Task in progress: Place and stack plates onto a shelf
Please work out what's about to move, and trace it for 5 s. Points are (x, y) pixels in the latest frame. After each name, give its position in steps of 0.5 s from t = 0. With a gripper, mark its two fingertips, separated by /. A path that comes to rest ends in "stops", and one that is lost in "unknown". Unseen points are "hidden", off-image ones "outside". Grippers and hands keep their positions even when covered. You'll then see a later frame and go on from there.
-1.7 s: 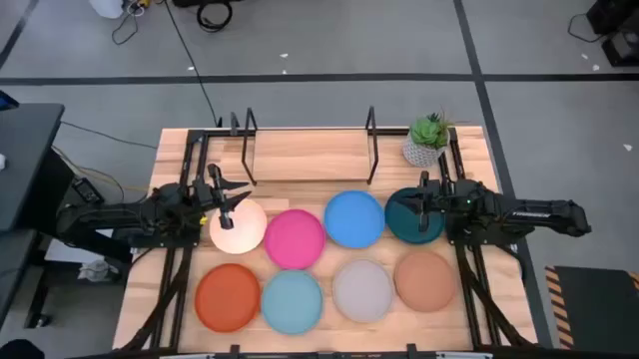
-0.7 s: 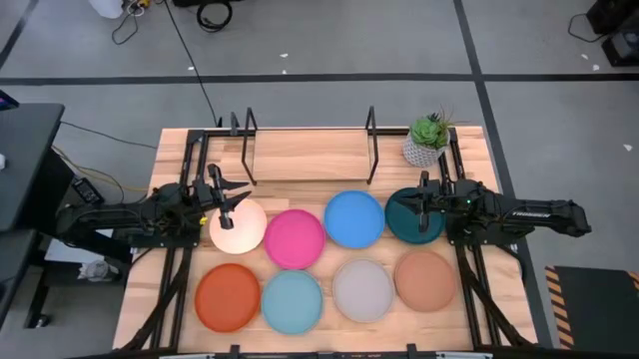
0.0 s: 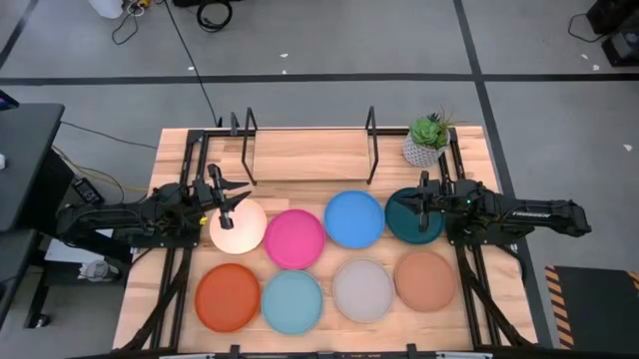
robot's left gripper: (250, 184)/(252, 191) (250, 184)/(252, 191) (250, 183)/(251, 191) (250, 183)/(251, 191) (241, 175)/(243, 183) (240, 171)/(243, 178) (244, 175)/(246, 182) (240, 173)/(242, 180) (241, 180)/(242, 188) (249, 177)/(251, 184) (251, 177)/(253, 184)
robot's right gripper: (393, 198)/(393, 198) (393, 198)/(393, 198) (393, 198)/(393, 198) (394, 195)/(394, 195) (395, 189)/(395, 189) (390, 188)/(390, 188) (378, 202)/(378, 199) (364, 225)/(365, 216) (351, 244)/(350, 234) (353, 254)/(351, 243) (362, 249)/(360, 242)

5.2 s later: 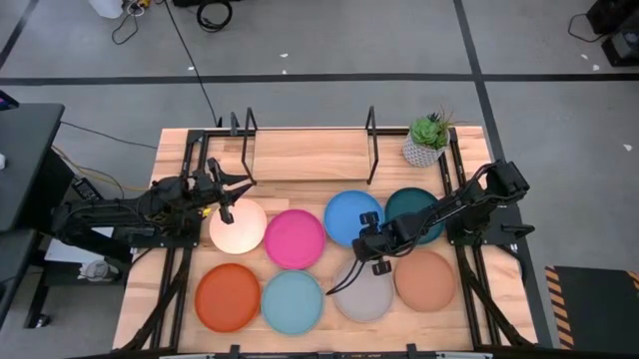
bright blue plate: (353, 219) (350, 225) (341, 221) (331, 192) (332, 162) (334, 152) stops
dark teal plate: (414, 215) (414, 215) (414, 215) (414, 215) (414, 215) (414, 215) (414, 215) (414, 215) (410, 211) (402, 203) (391, 199)
robot's left gripper: (251, 177)/(253, 184) (250, 180)/(251, 187) (256, 198)/(255, 205) (254, 182)/(255, 188) (256, 185)/(258, 191) stops
robot's right gripper: (364, 248)/(363, 242) (364, 250)/(364, 249) (352, 250)/(352, 250) (342, 218)/(342, 217) (338, 185)/(338, 184) (341, 177)/(341, 174) (339, 181)/(338, 177) (376, 221)/(376, 214) (388, 232)/(392, 220) (393, 234)/(395, 227) (392, 231)/(392, 230)

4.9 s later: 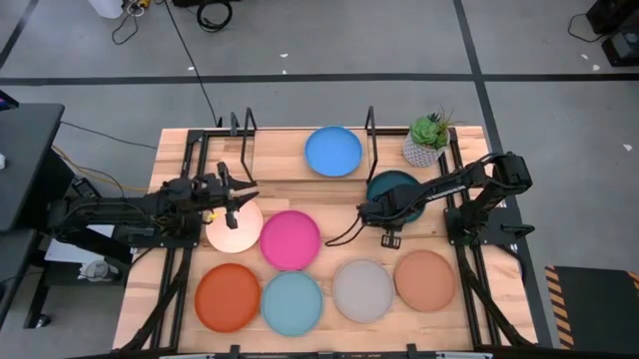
dark teal plate: (395, 197) (373, 207) (350, 193) (326, 163) (329, 154) (331, 148) stops
magenta plate: (291, 240) (291, 240) (291, 240) (291, 240) (291, 240) (291, 240) (291, 240) (291, 240) (291, 238) (293, 232) (299, 224)
robot's right gripper: (391, 226)/(391, 226) (388, 241)/(388, 241) (360, 225)/(359, 225) (344, 189)/(344, 188) (344, 172)/(344, 171) (346, 169)/(345, 166) (346, 177)/(345, 174) (333, 226)/(329, 218) (326, 251)/(318, 240) (319, 247)/(314, 242) (326, 243)/(326, 243)

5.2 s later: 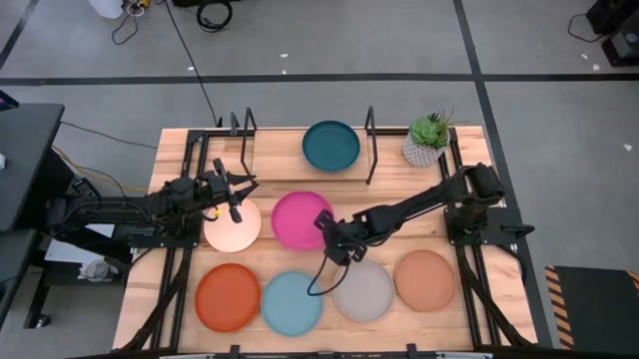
magenta plate: (303, 220) (319, 155) (330, 140) stops
robot's left gripper: (257, 177)/(259, 183) (257, 177)/(259, 184) (258, 178)/(260, 184) (260, 183)/(262, 190) (260, 184)/(262, 191) (260, 185)/(262, 192) (260, 185)/(262, 192) (265, 211)/(264, 217) (270, 219)/(269, 226) (270, 218)/(269, 226) (273, 224)/(271, 232)
robot's right gripper: (327, 239)/(326, 239) (332, 183)/(332, 182) (338, 166)/(338, 165) (338, 167)/(338, 166) (338, 169)/(337, 161) (337, 165)/(338, 158) (336, 162)/(337, 154) (344, 219)/(343, 212) (363, 236)/(363, 228) (387, 266)/(391, 257) (384, 287)/(388, 278)

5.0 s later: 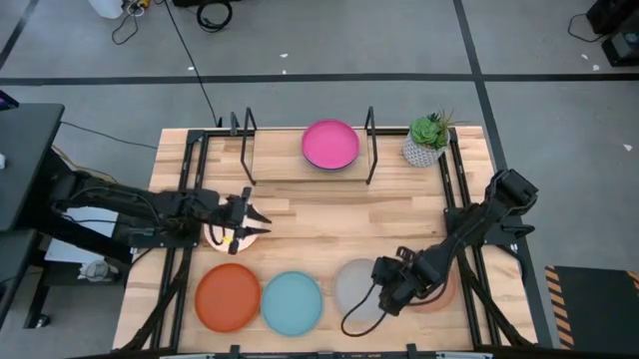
pale blue plate: (292, 302) (292, 302) (292, 302) (292, 302) (292, 293) (295, 270) (297, 246) (295, 216) (286, 174) (279, 140) (276, 138)
robot's left gripper: (273, 224)/(271, 232) (293, 233)/(292, 240) (290, 256)/(289, 262) (287, 264)/(286, 271) (286, 267)/(286, 274) (287, 267)/(287, 269) (291, 244)/(291, 244) (288, 170)/(288, 170) (281, 123)/(281, 124) (273, 114)/(273, 114) (269, 115)/(270, 115)
robot's right gripper: (384, 287)/(388, 278) (385, 279)/(387, 270) (380, 259)/(382, 251) (373, 246)/(373, 238) (370, 233)/(370, 226) (370, 233)/(370, 226) (369, 236)/(370, 228) (366, 240)/(367, 232) stops

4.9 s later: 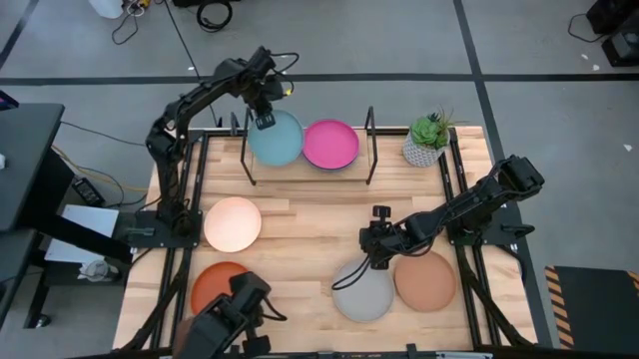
pale blue plate: (276, 138) (275, 142) (275, 146) (275, 150) stops
robot's left gripper: (269, 113)/(269, 114) (271, 117)/(271, 117) (275, 121)/(275, 122) (277, 120)/(277, 125) (279, 148)/(279, 153) (289, 151)/(290, 156) (298, 151)/(298, 156) (289, 163)/(290, 168) (290, 226)/(289, 231) (271, 240)/(271, 247) (254, 231)/(258, 238)

